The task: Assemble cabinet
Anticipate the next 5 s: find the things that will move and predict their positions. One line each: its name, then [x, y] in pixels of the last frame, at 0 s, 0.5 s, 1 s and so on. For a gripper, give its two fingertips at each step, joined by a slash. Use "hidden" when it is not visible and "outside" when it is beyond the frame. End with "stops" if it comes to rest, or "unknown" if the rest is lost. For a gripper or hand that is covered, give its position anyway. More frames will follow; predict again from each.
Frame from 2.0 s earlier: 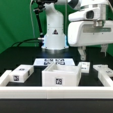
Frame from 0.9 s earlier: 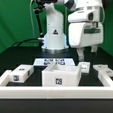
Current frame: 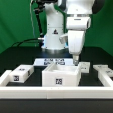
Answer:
white cabinet body: [62, 75] [62, 75] [62, 75] [62, 75] [62, 75] [59, 74] [59, 74] [75, 78] [86, 78] stops
gripper: [76, 63]/[78, 58] [74, 65]/[75, 59] [70, 69]/[72, 63] [70, 75]/[72, 67] [70, 73]/[72, 69] [71, 71]/[71, 71] [71, 71]/[71, 71] [81, 74]/[81, 74] [90, 74]/[90, 74] [93, 74]/[93, 73] [93, 75]/[92, 72]

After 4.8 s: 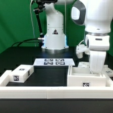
white cabinet door with handle: [105, 70] [105, 70] [105, 70] [105, 70] [105, 70] [105, 70] [105, 70] [105, 70] [104, 70] [103, 69] [95, 62]
gripper: [93, 74]/[92, 73] [93, 74]/[92, 68] [93, 61]/[91, 55] [102, 63]/[99, 56] [101, 63]/[96, 57] [106, 65]/[98, 59] [108, 66]/[100, 61] [108, 70]/[100, 64] [105, 69]/[101, 66] [103, 68]/[102, 67] [94, 60]/[94, 60]

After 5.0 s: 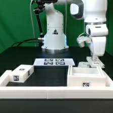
white cabinet door with handle: [95, 62] [91, 60] [91, 60] [90, 61] [90, 62] [90, 62] [91, 61] [91, 63] [92, 65] [92, 66] [93, 68]
gripper: [94, 60]/[94, 60] [90, 58]/[90, 58] [90, 58]/[90, 58] [90, 59]/[90, 59] [89, 60]/[89, 60] [90, 58]/[90, 58] [89, 59]/[89, 59] [90, 60]/[90, 59] [90, 62]/[90, 61] [90, 65]/[90, 64] [90, 65]/[90, 64]

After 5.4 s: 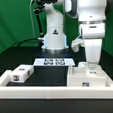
white cabinet door with handle: [84, 67] [84, 67] [84, 67] [84, 67] [84, 67] [84, 67] [84, 67] [84, 67] [84, 67] [83, 63] [81, 60]
gripper: [91, 69]/[91, 68] [92, 70]/[91, 70] [91, 68]/[91, 65] [87, 55]/[88, 51] [87, 55]/[88, 51] [86, 59]/[87, 54] [85, 65]/[86, 59] [84, 66]/[85, 62] [83, 66]/[83, 65] [83, 66]/[83, 65] [81, 57]/[81, 57]

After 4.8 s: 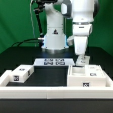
white cabinet body: [86, 78] [86, 78] [86, 78] [87, 78] [89, 78] stops
white cabinet door with handle: [94, 72] [94, 72] [94, 72] [95, 72] [96, 72] stops
white cabinet door with handle: [83, 61] [79, 59] [78, 61] [79, 62] [78, 63] [78, 63] [78, 64] [79, 68] [80, 69] [81, 71] [81, 72]
gripper: [82, 59]/[82, 59] [78, 57]/[78, 56] [77, 58]/[78, 57] [78, 60]/[78, 59] [77, 61]/[77, 60] [76, 61]/[75, 61] [76, 62]/[76, 61] [77, 66]/[77, 65] [77, 69]/[77, 68] [79, 71]/[78, 71] [77, 66]/[76, 65]

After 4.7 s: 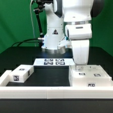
gripper: [78, 71]/[78, 70] [76, 66]/[75, 63] [68, 56]/[75, 55] [71, 56]/[80, 54] [71, 56]/[87, 54] [71, 57]/[89, 55] [71, 63]/[90, 61] [73, 70]/[92, 68] [74, 72]/[93, 70] [74, 76]/[93, 74] [78, 76]/[87, 75]

